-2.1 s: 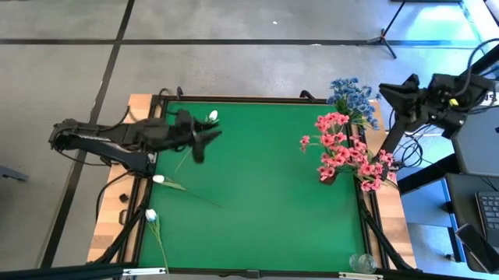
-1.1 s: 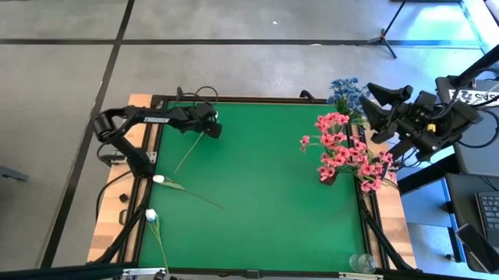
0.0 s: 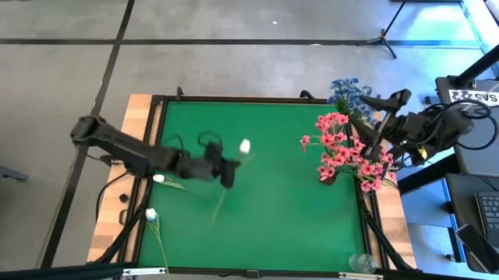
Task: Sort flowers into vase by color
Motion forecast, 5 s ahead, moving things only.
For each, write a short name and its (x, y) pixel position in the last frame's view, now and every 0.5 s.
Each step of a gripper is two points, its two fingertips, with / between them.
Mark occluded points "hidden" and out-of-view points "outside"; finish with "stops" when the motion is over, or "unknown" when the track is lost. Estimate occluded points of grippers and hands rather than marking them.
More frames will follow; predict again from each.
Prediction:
white tulip: (232, 176) (244, 215) (240, 224) (239, 223) (239, 223) (239, 223) (239, 223) (242, 222) (246, 221) (250, 220) (271, 209)
robot's left gripper: (240, 163)/(240, 163) (252, 201)/(253, 202) (249, 205)/(255, 208) (259, 206)/(264, 211) (262, 168)/(266, 174) (237, 129)/(241, 136) (197, 141)/(199, 148) (200, 196)/(199, 204) (220, 216)/(217, 224) (242, 221)/(240, 229) (264, 193)/(264, 201)
robot's right gripper: (349, 116)/(359, 97) (345, 115)/(356, 97) (335, 137)/(341, 119) (333, 153)/(334, 130) (303, 202)/(300, 178) (306, 247)/(303, 225) (307, 264)/(315, 253) (272, 240)/(285, 238) (272, 237)/(286, 234) (271, 239)/(285, 238) (264, 232)/(277, 229)

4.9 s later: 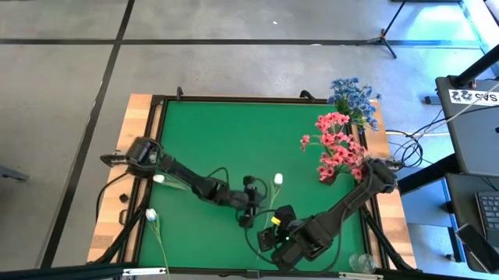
robot's left gripper: (266, 199)/(266, 207) (237, 175)/(237, 184) (227, 171)/(228, 179) (228, 165)/(230, 173) (226, 179)/(227, 186) (223, 185)/(225, 191) (221, 185)/(223, 191) (222, 201)/(222, 209) (248, 210)/(247, 218) (269, 228)/(267, 236) (268, 214)/(268, 224)
robot's right gripper: (265, 234)/(278, 231) (258, 209)/(272, 209) (267, 202)/(279, 203) (278, 214)/(295, 212) (315, 232)/(329, 219) (325, 262)/(335, 248) (288, 243)/(301, 239) (277, 217)/(291, 215) (283, 230)/(297, 226) (284, 235)/(297, 229) (276, 217)/(289, 209)

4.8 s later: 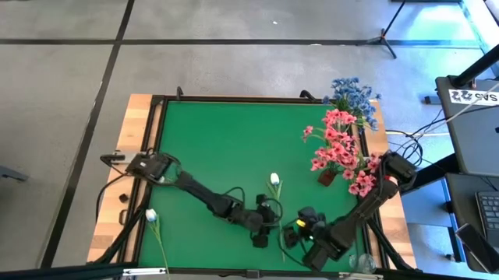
white tulip: (278, 210) (278, 210) (280, 207) (293, 224) (307, 231) (308, 231) (308, 229) (321, 232) (342, 237) (363, 246) (376, 255)
robot's left gripper: (279, 220)/(278, 228) (237, 199)/(239, 208) (231, 194)/(234, 203) (231, 193)/(234, 201) (232, 192)/(235, 201) (226, 194)/(229, 202) (226, 191)/(229, 199) (245, 180)/(246, 189) (251, 166)/(252, 175) (250, 174)/(250, 182) (242, 198)/(240, 208)
robot's right gripper: (283, 228)/(297, 221) (273, 213)/(286, 204) (273, 199)/(281, 195) (286, 209)/(287, 208) (302, 234)/(306, 229) (289, 227)/(296, 219) (292, 219)/(296, 215) (288, 223)/(289, 223) (327, 224)/(327, 223) (366, 252)/(366, 252) (379, 261)/(379, 261)

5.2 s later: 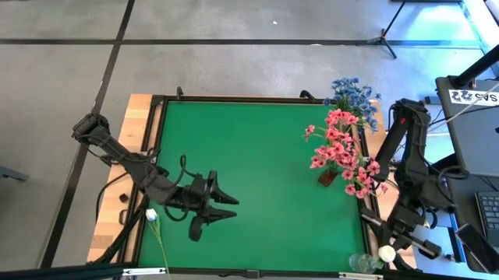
white tulip: (380, 257) (389, 254) (389, 259) (386, 263) (380, 261) (372, 253) (367, 250) stops
robot's left gripper: (239, 203)/(237, 214) (239, 201)/(237, 212) (239, 201)/(237, 212) (239, 201)/(237, 211) (239, 201)/(237, 211) (239, 201)/(238, 211) (239, 202)/(238, 210) (240, 179)/(244, 184) (203, 182)/(208, 181) (173, 191)/(180, 189) (172, 193)/(182, 189)
robot's right gripper: (384, 263)/(384, 262) (396, 255)/(395, 255) (398, 261)/(398, 261) (394, 271)/(393, 271) (388, 267)/(382, 264) (386, 253)/(373, 243) (380, 232)/(371, 220) (376, 219)/(372, 209) (375, 220)/(373, 210) (377, 221)/(374, 210) (379, 222)/(375, 211)

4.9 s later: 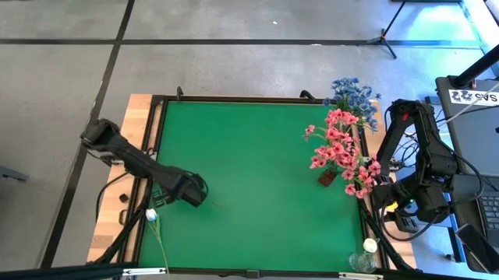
white tulip: (184, 190) (181, 188) (184, 185) (204, 184) (235, 184) (281, 198) (285, 205) (283, 209) stops
robot's left gripper: (174, 197)/(183, 193) (172, 190)/(182, 185) (175, 183)/(183, 178) (198, 174)/(198, 174) (245, 169)/(245, 169) (279, 187)/(279, 187) (285, 195)/(286, 195) (277, 196)/(284, 201) (263, 185)/(271, 190) (223, 161)/(231, 168) (205, 159)/(211, 165)
robot's right gripper: (380, 222)/(375, 211) (376, 221)/(373, 210) (374, 220)/(371, 210) (374, 217)/(371, 206) (382, 212)/(375, 201) (381, 213)/(374, 202) (376, 213)/(370, 203) (383, 226)/(373, 216) (426, 258)/(404, 246) (368, 256)/(354, 244) (303, 231)/(305, 226)

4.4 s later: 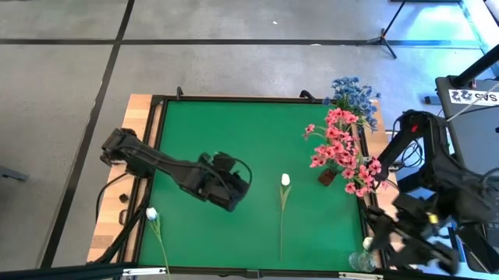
white tulip: (284, 211) (284, 211) (284, 211) (284, 211) (284, 211) (284, 211) (283, 209) (281, 208) (279, 205) (282, 203) (299, 210)
robot's left gripper: (230, 165)/(238, 171) (206, 157)/(212, 163) (204, 168)/(209, 173) (209, 171)/(213, 176) (209, 172)/(214, 176) (209, 173)/(214, 176) (209, 172)/(213, 176) (216, 177)/(222, 183) (231, 185)/(233, 194) (233, 188)/(234, 198) (235, 188)/(236, 198)
robot's right gripper: (391, 266)/(373, 254) (308, 236)/(308, 230) (300, 223)/(307, 221) (295, 219)/(304, 217) (286, 216)/(295, 214) (280, 200)/(289, 199) (282, 198)/(284, 198) (273, 200)/(273, 200) (273, 202)/(273, 202) (273, 199)/(273, 199) (290, 215)/(290, 215)

